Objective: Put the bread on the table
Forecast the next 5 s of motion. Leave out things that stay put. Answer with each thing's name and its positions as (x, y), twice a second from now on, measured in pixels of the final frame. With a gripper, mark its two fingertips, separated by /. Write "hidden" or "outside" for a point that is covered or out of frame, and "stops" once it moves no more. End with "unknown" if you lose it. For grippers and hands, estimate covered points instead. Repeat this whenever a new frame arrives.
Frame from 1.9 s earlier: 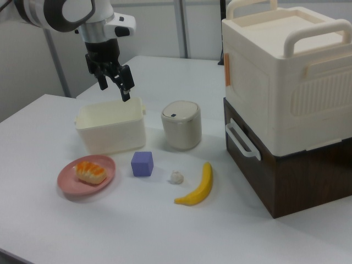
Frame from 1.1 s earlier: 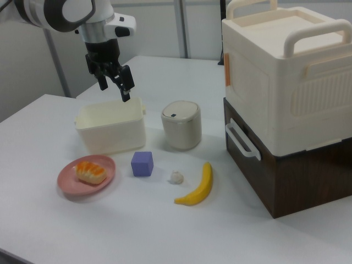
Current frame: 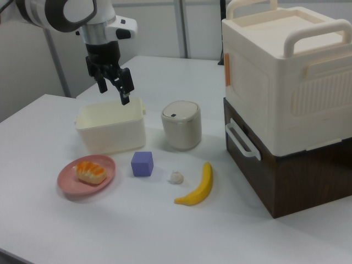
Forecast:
gripper: (126, 103)/(106, 93) (127, 104)/(107, 93) (127, 101)/(107, 93) (122, 108)/(97, 103) (121, 120)/(90, 125) (116, 134)/(88, 142) (107, 150)/(81, 159) (110, 166)/(86, 176) (104, 165)/(79, 177) (101, 167)/(77, 179) (98, 175)/(89, 180)

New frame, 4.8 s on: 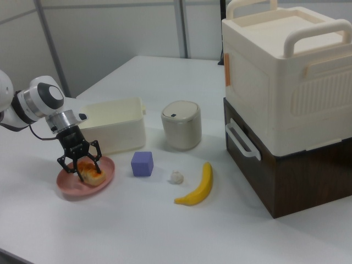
bread roll with orange top: (91, 174) (93, 168) (96, 163) (101, 161) (113, 171) (125, 181) (134, 193) (138, 199) stops
gripper: (100, 173)/(83, 181) (96, 177)/(93, 178) (100, 168)/(98, 169) (105, 161)/(102, 162) (119, 171)/(116, 172) (129, 184)/(127, 185) (139, 199)/(137, 200) (146, 200)/(138, 203) (158, 185)/(131, 195) (145, 128)/(116, 130) (134, 110)/(107, 104)

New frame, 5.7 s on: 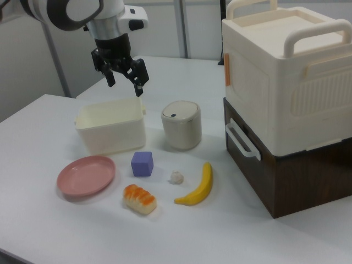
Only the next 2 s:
gripper: (140, 95)/(114, 86) (134, 103)/(109, 94) stops

